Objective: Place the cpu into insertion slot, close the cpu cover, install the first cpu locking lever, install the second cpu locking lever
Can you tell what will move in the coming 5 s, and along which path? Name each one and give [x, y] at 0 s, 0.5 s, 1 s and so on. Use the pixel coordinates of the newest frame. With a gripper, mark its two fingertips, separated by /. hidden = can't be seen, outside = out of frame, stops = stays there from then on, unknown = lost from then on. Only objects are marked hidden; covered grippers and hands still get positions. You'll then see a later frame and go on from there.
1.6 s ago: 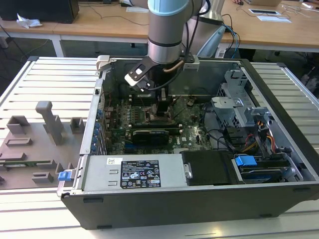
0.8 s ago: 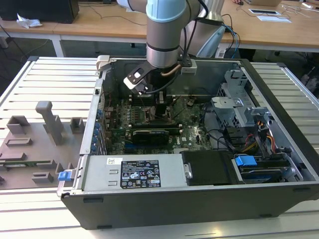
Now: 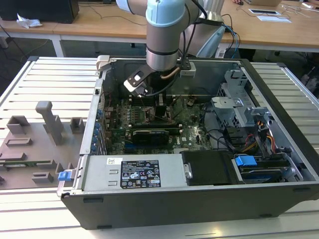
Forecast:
gripper: [158, 119]/[157, 109] [158, 120]/[157, 110] [159, 120]/[158, 110] [159, 120]/[158, 110] [159, 120]/[158, 109] [159, 114]/[158, 103] [159, 107]/[159, 101] [160, 96]/[160, 95] [160, 92]/[160, 92] stops

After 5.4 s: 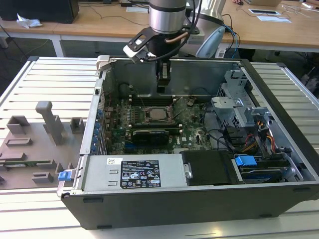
gripper: [161, 92]/[161, 92] [164, 92]/[164, 92] [167, 92]/[167, 92] [170, 92]/[170, 92] [173, 92]/[173, 92] [177, 93]/[177, 92] [183, 93]/[183, 92] [187, 93]/[187, 92] [191, 93]/[191, 92] [193, 93]/[193, 92] [194, 94]/[194, 94]

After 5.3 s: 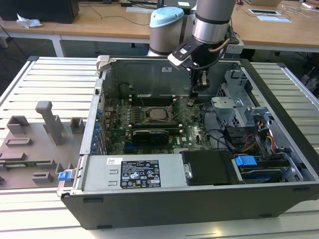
gripper: [193, 97]/[193, 96] [193, 98]/[193, 98] [193, 99]/[192, 99] [192, 99]/[192, 99] [192, 101]/[192, 100] [192, 101]/[192, 101] [192, 102]/[191, 102] [189, 103]/[189, 103] [185, 103]/[185, 103] [183, 103]/[183, 103] [182, 103]/[182, 103]

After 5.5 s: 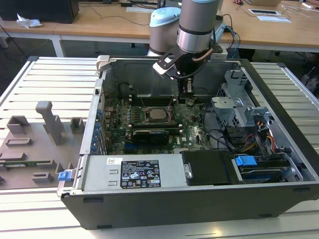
metal CPU cover frame: [172, 107] [171, 107] [171, 107] [170, 107] [170, 107] [169, 107] [167, 109] [163, 111] [159, 114] stops
gripper: [181, 103]/[181, 103] [180, 103]/[180, 103] [179, 103]/[179, 103] [178, 103]/[178, 103] [177, 103]/[177, 103] [176, 103]/[176, 103] [175, 103]/[175, 103] [174, 103]/[174, 103] stops

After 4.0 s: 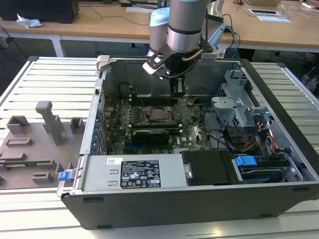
gripper: [173, 103]/[173, 103] [172, 103]/[172, 103] [172, 103]/[172, 103] [171, 103]/[171, 103] [171, 103]/[171, 103] [170, 103]/[170, 103] [169, 103]/[169, 103] [168, 103]/[168, 103] [167, 103]/[167, 103] stops

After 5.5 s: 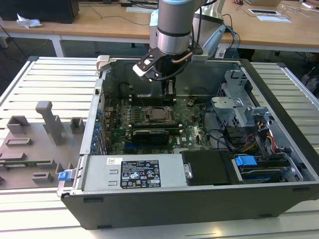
gripper: [166, 104]/[166, 104] [165, 105]/[165, 105] [164, 106]/[164, 106] [161, 108]/[161, 107] [159, 108]/[159, 108] [158, 108]/[158, 108] [157, 109]/[157, 109] [156, 109]/[156, 109] [156, 110]/[156, 110] [155, 111]/[155, 110] [155, 113]/[155, 112]

